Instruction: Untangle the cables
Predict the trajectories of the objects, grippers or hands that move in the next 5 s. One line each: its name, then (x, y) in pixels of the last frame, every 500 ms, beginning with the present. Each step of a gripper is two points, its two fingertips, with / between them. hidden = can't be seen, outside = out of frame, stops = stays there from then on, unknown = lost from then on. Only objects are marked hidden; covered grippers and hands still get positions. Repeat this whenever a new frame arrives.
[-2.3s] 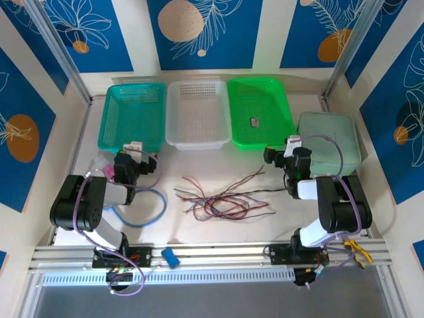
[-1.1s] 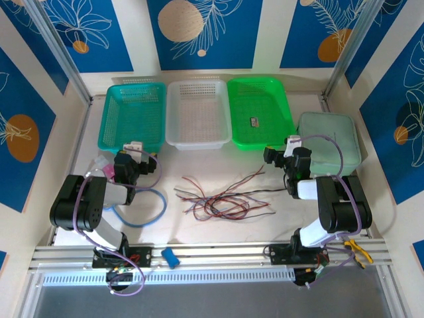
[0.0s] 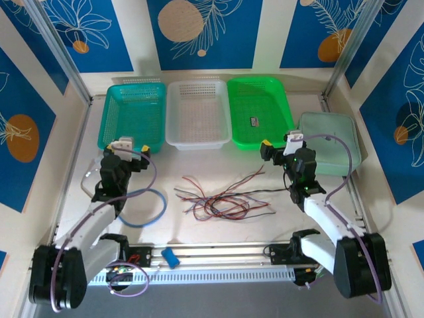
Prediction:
black wire: (233, 196) (233, 196) (233, 196) (233, 196) (233, 196) (232, 197) (232, 197) (231, 193) (233, 187) (234, 183) (234, 182)
red wire: (234, 197) (234, 197) (234, 197) (234, 197) (234, 197) (234, 198) (233, 198) (233, 195) (234, 188) (235, 184) (234, 183)
robot's left gripper: (117, 145)/(143, 147) (135, 161)/(160, 160) (165, 175)/(189, 179) (176, 179)/(199, 184) (182, 177)/(204, 181) (182, 178)/(205, 182) (184, 177)/(206, 182) (194, 169)/(217, 175) (212, 156)/(231, 162) (212, 145)/(225, 141) (224, 152)/(236, 148)
robot's right gripper: (267, 141)/(291, 139) (252, 162)/(272, 168) (258, 177)/(269, 182) (259, 167)/(266, 170) (259, 167)/(265, 169) (259, 168)/(263, 169) (261, 170)/(261, 170) (259, 152)/(259, 152) (247, 133)/(247, 133) (242, 136)/(242, 136) (237, 137)/(237, 137)

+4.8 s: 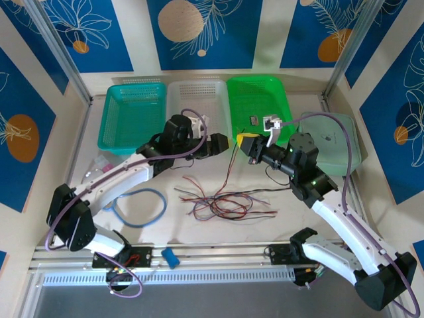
black wire: (234, 182) (233, 182) (238, 164) (199, 120) (159, 71) (136, 72) (87, 83) (54, 93) (85, 101) (116, 109) (132, 113)
red wire: (235, 183) (234, 182) (241, 169) (233, 121) (255, 65) (258, 56) (318, 69) (362, 79) (342, 74) (322, 70) (292, 76)
robot's left gripper: (218, 149)/(230, 145) (234, 152)/(236, 151) (236, 128)/(236, 128) (178, 81)/(179, 81) (111, 63)/(112, 63) (70, 62)/(71, 62) (39, 61)/(39, 61) (26, 46)/(26, 46) outside (107, 49)/(107, 49) (134, 90)/(134, 90)
robot's right gripper: (239, 136)/(239, 136) (236, 135)/(236, 135) (251, 125)/(251, 125) (290, 94)/(290, 94) (334, 50)/(334, 50) (349, 26)/(349, 26) (379, 28)/(379, 28) (381, 33)/(381, 34) (373, 29)/(373, 29) (362, 20)/(362, 20) (336, 6)/(336, 6)

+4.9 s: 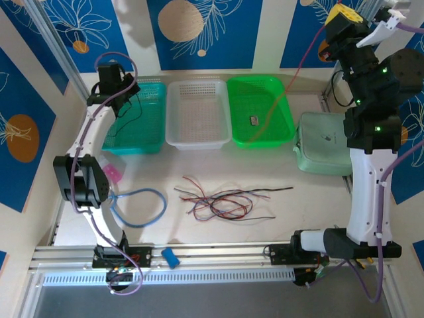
black wire: (132, 114) (133, 101) (131, 70) (132, 79) (130, 71) (120, 70) (135, 108) (135, 129) stops
red wire: (294, 76) (292, 74) (305, 76) (290, 82) (297, 82) (291, 83) (302, 83) (291, 84) (286, 81) (273, 82) (268, 74)
robot's left gripper: (132, 85)/(132, 85) (133, 65)/(134, 65) (99, 13)/(100, 12) (108, 28)/(108, 28) (100, 18)/(101, 18) (97, 16)/(97, 16) (124, 67)/(124, 66) (138, 99)/(138, 99) (137, 105)/(146, 101) (139, 106)/(153, 101) (142, 92)/(158, 87)
robot's right gripper: (337, 7)/(337, 7) (332, 11)/(332, 11) (334, 14)/(335, 14) (338, 15)/(338, 15) (338, 15)/(338, 15) (338, 14)/(338, 14) (340, 15)/(340, 15) (328, 16)/(328, 16) (310, 18)/(310, 18) (299, 18)/(299, 18) outside

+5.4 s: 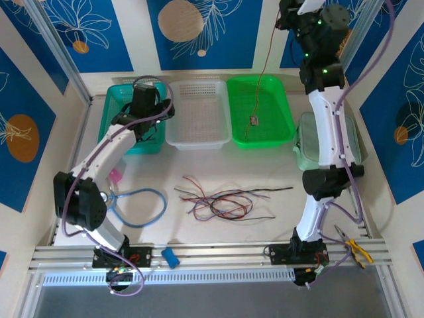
red wire: (264, 68) (257, 95) (253, 116) (251, 122) (252, 119) stops
robot's left gripper: (150, 111)/(167, 106) (149, 109)/(167, 105) (159, 123)/(178, 120) (161, 133)/(180, 130) (159, 143)/(178, 141) (163, 161)/(183, 160) (169, 176)/(188, 175) (178, 182)/(196, 181) (183, 179)/(201, 180) (191, 166)/(210, 167) (192, 167)/(211, 169)
robot's right gripper: outside (272, 40)/(272, 40) (268, 100)/(268, 100) (266, 126)/(266, 126) (263, 112)/(278, 119) (251, 125)/(269, 127) (249, 168)/(262, 171) (284, 178)/(293, 186) (286, 179)/(293, 186) (283, 182)/(290, 188) (286, 187)/(289, 191)

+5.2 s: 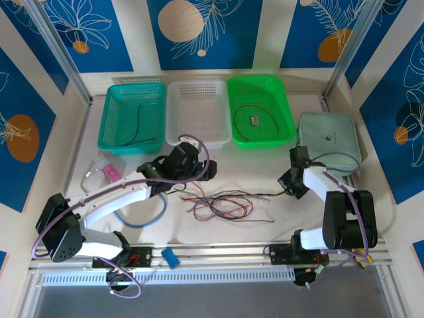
black wire: (244, 201) (242, 193) (240, 181) (234, 166) (229, 158) (226, 154) stops
black wire: (245, 206) (244, 199) (242, 189) (238, 179) (234, 174) (232, 171) stops
robot's left gripper: (194, 164)/(213, 166) (184, 158)/(203, 160) (195, 156)/(214, 158) (204, 140)/(220, 139) (217, 131)/(228, 132) (224, 130)/(230, 130) (227, 128)/(230, 128) stops
robot's right gripper: (288, 189)/(288, 190) (288, 166)/(288, 167) (280, 136)/(280, 136) (248, 121)/(248, 121) (238, 119)/(238, 119) (236, 116)/(236, 116) (234, 119)/(234, 119) stops

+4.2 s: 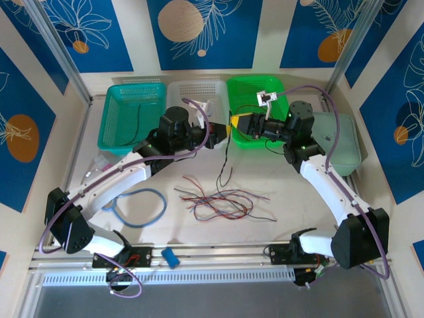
black wire: (226, 152) (226, 152) (226, 152) (226, 153) (236, 148) (246, 150) (246, 166) (245, 167) (245, 167) (246, 167) (244, 158)
black wire: (232, 171) (232, 171) (232, 171) (232, 171) (237, 164) (241, 161) (241, 170) (241, 170) (241, 171) (241, 171) (236, 168)
robot's left gripper: (229, 128)/(229, 128) (228, 127)/(228, 127) (228, 127)/(228, 127) (227, 127)/(228, 127) (221, 121)/(221, 121) (179, 104)/(180, 104) (175, 114)/(176, 114) (183, 136)/(190, 134) (183, 148)/(189, 145) stops
robot's right gripper: (231, 118)/(232, 118) (232, 118)/(233, 118) (231, 119)/(231, 118) (230, 118)/(231, 118) (250, 110)/(250, 110) (300, 94)/(300, 94) (277, 104)/(280, 104) (231, 134)/(237, 133) (208, 131)/(215, 128) (208, 128)/(216, 124) (213, 125)/(213, 125)

